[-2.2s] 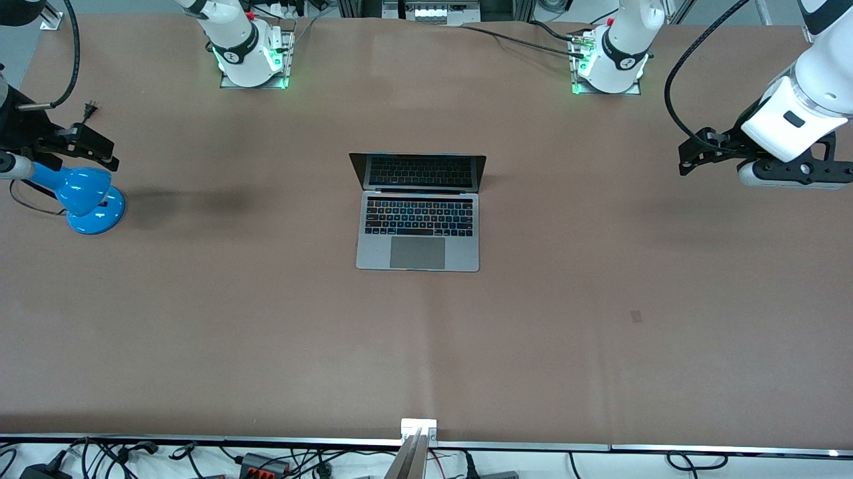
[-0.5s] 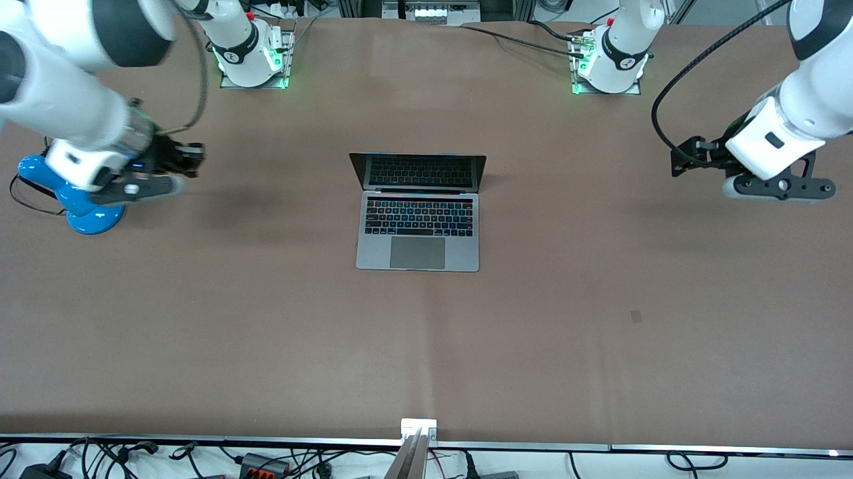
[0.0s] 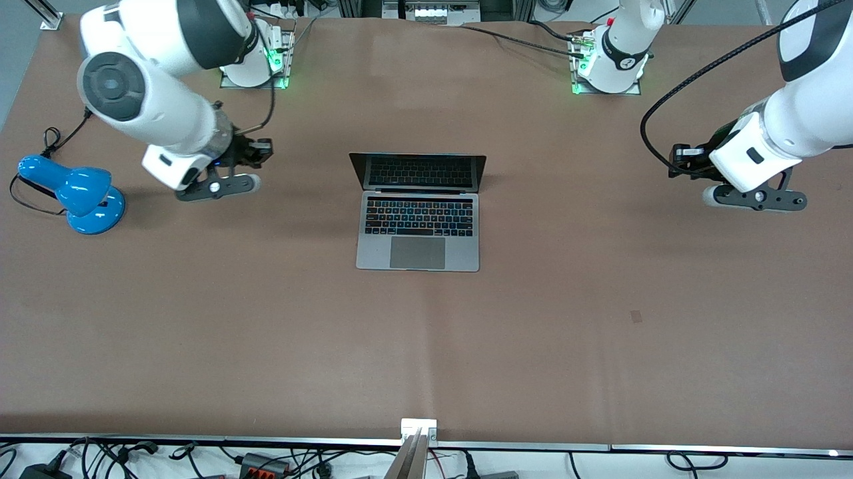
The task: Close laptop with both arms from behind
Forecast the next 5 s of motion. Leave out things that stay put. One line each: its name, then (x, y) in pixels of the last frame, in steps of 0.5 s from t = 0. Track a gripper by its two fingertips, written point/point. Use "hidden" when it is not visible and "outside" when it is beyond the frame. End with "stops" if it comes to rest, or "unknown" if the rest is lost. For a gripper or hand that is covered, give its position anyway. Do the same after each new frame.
silver laptop: (418, 212) (418, 212) (418, 212) (418, 212) (418, 212) (418, 213) (418, 219) (418, 227) stops
robot's left gripper: (669, 173)/(690, 175) (614, 149)/(615, 149) (537, 118)/(537, 118) (477, 113)/(477, 113) (466, 123)/(467, 123) (460, 139)/(461, 139) (454, 155)/(455, 155) (459, 182)/(460, 182) (461, 202)/(462, 202) (463, 216)/(463, 216) (458, 239)/(458, 240)
robot's right gripper: (257, 164)/(257, 163) (271, 135)/(271, 135) (302, 125)/(302, 125) (328, 116)/(329, 116) (353, 129)/(353, 129) (357, 147)/(358, 147) (359, 163)/(360, 163) (365, 187)/(365, 187) (366, 208)/(366, 208) (371, 232)/(371, 232) (372, 240)/(372, 240)

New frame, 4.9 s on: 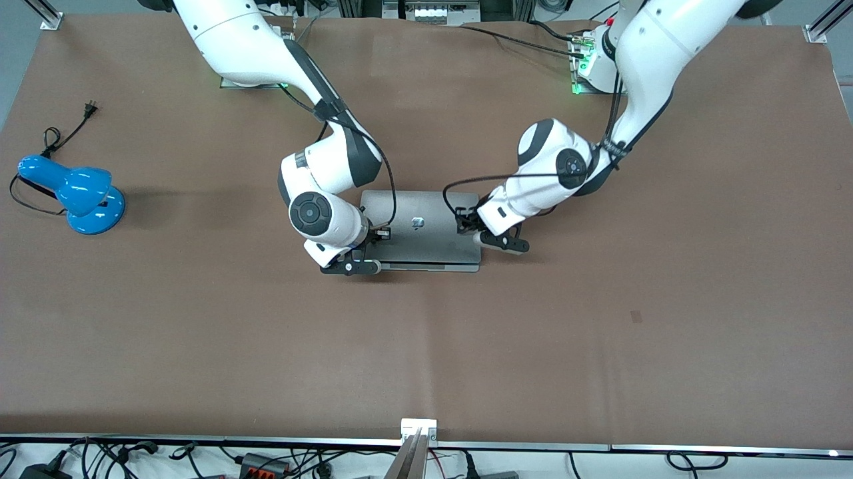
robot's left gripper: (458, 230)/(458, 231) (461, 250)/(462, 250) (460, 251)/(461, 251) (467, 257)/(467, 257) (491, 240)/(491, 240) (553, 218)/(567, 221) (615, 201)/(662, 208) (693, 202)/(749, 198) (689, 177)/(741, 172) (695, 172)/(748, 172) (695, 172)/(748, 172)
robot's right gripper: (372, 238)/(372, 238) (372, 244)/(373, 244) (373, 245)/(373, 245) (374, 245)/(374, 245) (358, 249)/(358, 249) (302, 241)/(302, 241) (253, 243)/(273, 243) (157, 231)/(209, 236) (62, 236)/(113, 242) (31, 227)/(85, 229) (48, 189)/(100, 191)

